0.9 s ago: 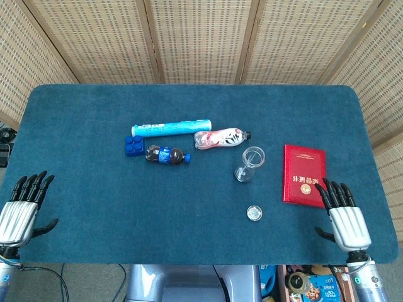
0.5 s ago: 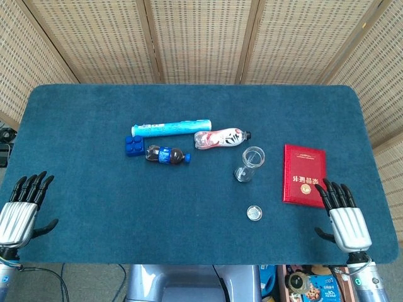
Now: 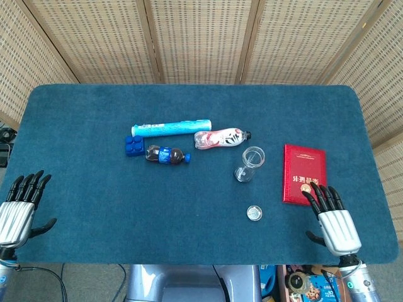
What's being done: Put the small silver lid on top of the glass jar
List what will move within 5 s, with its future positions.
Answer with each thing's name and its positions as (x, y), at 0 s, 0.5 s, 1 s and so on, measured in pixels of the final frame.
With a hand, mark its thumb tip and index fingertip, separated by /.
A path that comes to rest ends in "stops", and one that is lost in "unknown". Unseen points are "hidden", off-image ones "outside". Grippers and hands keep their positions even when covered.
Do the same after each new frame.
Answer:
left robot hand: (55, 219)/(50, 176) (57, 221)/(52, 177) (60, 221)/(55, 177) stops
right robot hand: (307, 232)/(303, 192) (276, 232)/(269, 207) (256, 222)/(251, 204) (258, 220)/(254, 204) (257, 219)/(254, 204) (256, 218)/(253, 204) (255, 217)/(253, 205) (255, 217)/(252, 206) (254, 216)/(252, 206) (254, 216)/(252, 206) (259, 213)/(256, 201)

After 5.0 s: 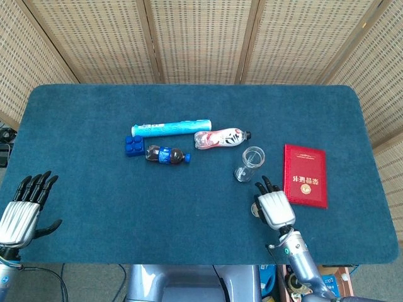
small silver lid: (259, 209) (273, 198) (290, 176) (285, 158) (267, 159) (257, 158) (249, 156) (248, 155) (252, 155) stops
left robot hand: (61, 220)/(57, 176) (60, 220)/(57, 176) (59, 220)/(54, 175) (58, 217)/(53, 173) (61, 213)/(55, 168) stops
right robot hand: (259, 213)/(256, 201) (275, 201)/(272, 188) (292, 179)/(291, 164) (285, 160)/(284, 145) (268, 162)/(265, 147) (257, 160)/(254, 145) (250, 159)/(247, 144) (250, 158)/(246, 143) (253, 158)/(250, 143) (254, 158)/(251, 143) (256, 160)/(251, 141)

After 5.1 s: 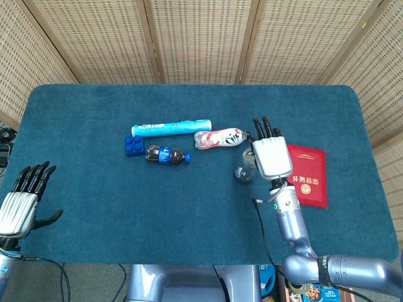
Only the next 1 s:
left robot hand: (62, 211)/(55, 166) (60, 211)/(53, 166) (55, 211)/(47, 167)
right robot hand: (256, 160)/(251, 140) (258, 163)/(254, 131) (290, 190)/(289, 145)

